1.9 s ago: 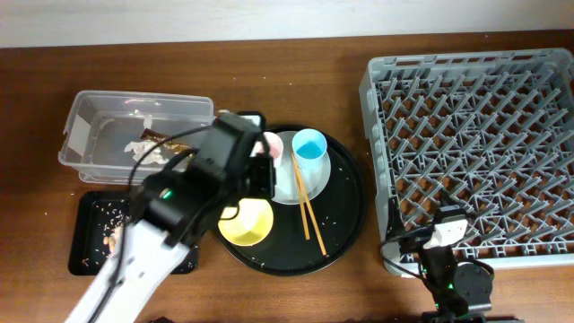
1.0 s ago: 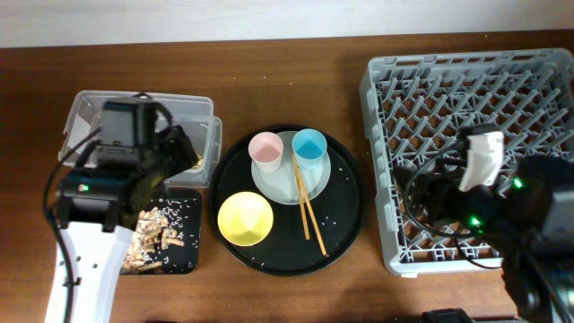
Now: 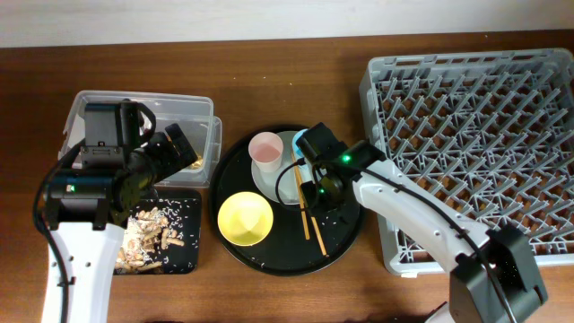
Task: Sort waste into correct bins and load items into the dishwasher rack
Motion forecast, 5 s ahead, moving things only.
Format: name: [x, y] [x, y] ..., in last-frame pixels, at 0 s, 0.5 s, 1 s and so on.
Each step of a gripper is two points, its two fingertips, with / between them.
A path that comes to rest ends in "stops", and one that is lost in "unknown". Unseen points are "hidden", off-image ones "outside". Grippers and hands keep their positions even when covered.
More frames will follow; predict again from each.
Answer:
wooden chopstick: [300, 195] [300, 195] [300, 195] [300, 194] [303, 189] [312, 166] [368, 133] [404, 127] [400, 135] [395, 143] [391, 150]
robot's right gripper: [313, 206]/[325, 202] [302, 214]/[315, 211] [302, 222]/[311, 221] [305, 225]/[311, 224] [310, 230]/[311, 230] [304, 205]/[305, 205] [382, 172]/[382, 172] [407, 161]/[407, 161] [399, 166]/[409, 165] [370, 182]/[384, 182] [318, 206]/[335, 202]

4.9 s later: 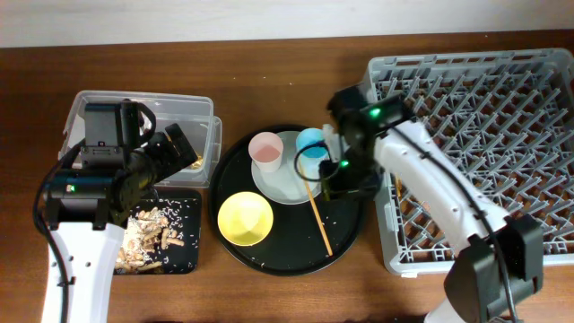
wooden chopstick: [314, 205] [314, 205] [314, 205] [314, 205] [314, 205] [316, 204] [318, 203] [326, 163] [401, 137] [398, 144] [390, 151]
blue cup: [313, 148] [313, 148] [313, 148] [313, 148] [313, 148] [313, 148] [326, 148] [309, 150] stops
robot's right gripper: [324, 200]/[341, 197] [313, 217]/[329, 213] [311, 217]/[327, 213] [313, 218]/[326, 214] [314, 217]/[324, 214] [317, 216]/[321, 215] [320, 215]/[320, 215] [328, 178]/[328, 178] [399, 153]/[400, 153] [397, 159]/[401, 158] [392, 160]/[407, 158]

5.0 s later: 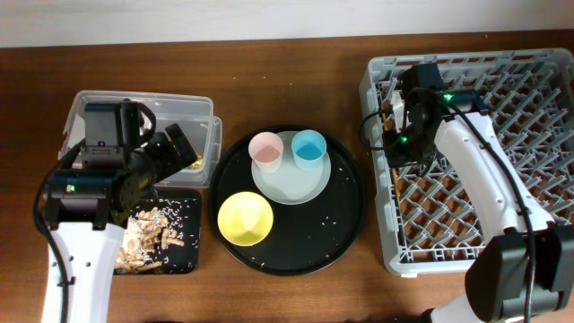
pink cup: [266, 152] [266, 152] [266, 152] [266, 152] [266, 152] [266, 152] [267, 150] [285, 136] [303, 133] [285, 126] [276, 122]
robot's left gripper: [141, 167]/[186, 142] [141, 167]/[186, 142] [142, 158]/[186, 133] [214, 155]/[244, 144] [240, 159]/[264, 152] [242, 153]/[259, 148] [249, 156]/[256, 154] [261, 130]/[261, 130] [284, 135]/[284, 135] [272, 129]/[272, 129] [257, 122]/[257, 122]
robot's right gripper: [392, 160]/[407, 158] [378, 162]/[421, 156] [378, 162]/[421, 156] [378, 162]/[421, 156] [378, 162]/[421, 156] [378, 162]/[421, 156] [378, 162]/[421, 156] [378, 162]/[421, 156] [367, 141]/[407, 136] [326, 147]/[332, 143] [322, 152]/[315, 139]

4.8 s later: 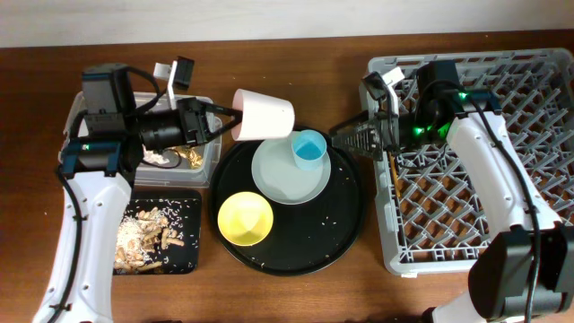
pink cup: [263, 115] [292, 133] [308, 145] [308, 145] [310, 143] [310, 144] [332, 133] [380, 122] [422, 117] [410, 117] [400, 126]
robot's left gripper: [242, 116]/[242, 116] [267, 128]/[267, 128] [288, 142]/[288, 142] [288, 142]/[288, 142] [292, 143]/[292, 143] [289, 155]/[291, 154] [271, 147]/[286, 143] [248, 152]/[272, 144] [230, 157]/[266, 146] stops
robot's right gripper: [335, 141]/[330, 132] [321, 168]/[311, 141] [323, 173]/[315, 140] [322, 169]/[316, 140] [315, 169]/[310, 145] [314, 165]/[309, 139] [321, 148]/[325, 132] [406, 130]/[430, 130] [415, 123]/[438, 124] [402, 125]/[424, 127] [395, 121]/[432, 125]

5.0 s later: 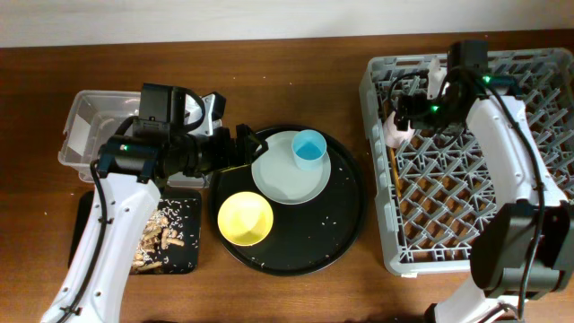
blue cup: [309, 150] [309, 150] [309, 150] [309, 150] [308, 151] [298, 141] [269, 116] [262, 117] [282, 129] [303, 145] [310, 149]
robot's left gripper: [230, 157]/[266, 146] [231, 146]/[266, 136] [281, 142]/[306, 137] [286, 150]/[305, 147] [294, 153]/[296, 152] [293, 144]/[293, 144] [250, 116]/[250, 116] [250, 117]/[250, 117] [279, 130]/[279, 130] [294, 140]/[294, 140] [301, 147]/[301, 147]
robot's right gripper: [396, 121]/[433, 124] [399, 121]/[441, 125] [400, 121]/[441, 125] [399, 121]/[441, 125] [399, 121]/[441, 125] [400, 121]/[441, 125] [399, 112]/[440, 116] [361, 120]/[372, 110] [339, 163]/[336, 138] [323, 180]/[316, 149] [315, 180]/[310, 153]

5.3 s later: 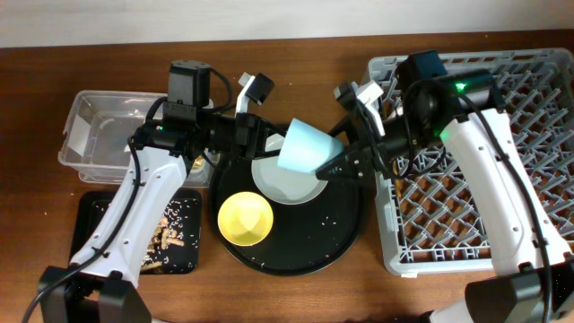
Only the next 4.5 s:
blue cup: [310, 148] [311, 146] [311, 145] [312, 146] [314, 148] [336, 153] [388, 163] [430, 170] [427, 174] [423, 179]
robot's left gripper: [302, 146]/[302, 146] [311, 153]/[310, 153] [319, 157]/[318, 157] [318, 154]/[319, 155] [300, 142]/[301, 142] [252, 117]/[253, 116] [240, 139]/[246, 134] [244, 148]/[252, 144] stops
robot's right gripper: [319, 173]/[315, 152] [322, 165]/[320, 146] [322, 164]/[319, 145] [322, 165]/[320, 147] [324, 167]/[322, 149] [336, 167]/[343, 155] [414, 163]/[439, 163] [420, 178]/[446, 179] [417, 188]/[442, 189] [413, 186]/[438, 187]

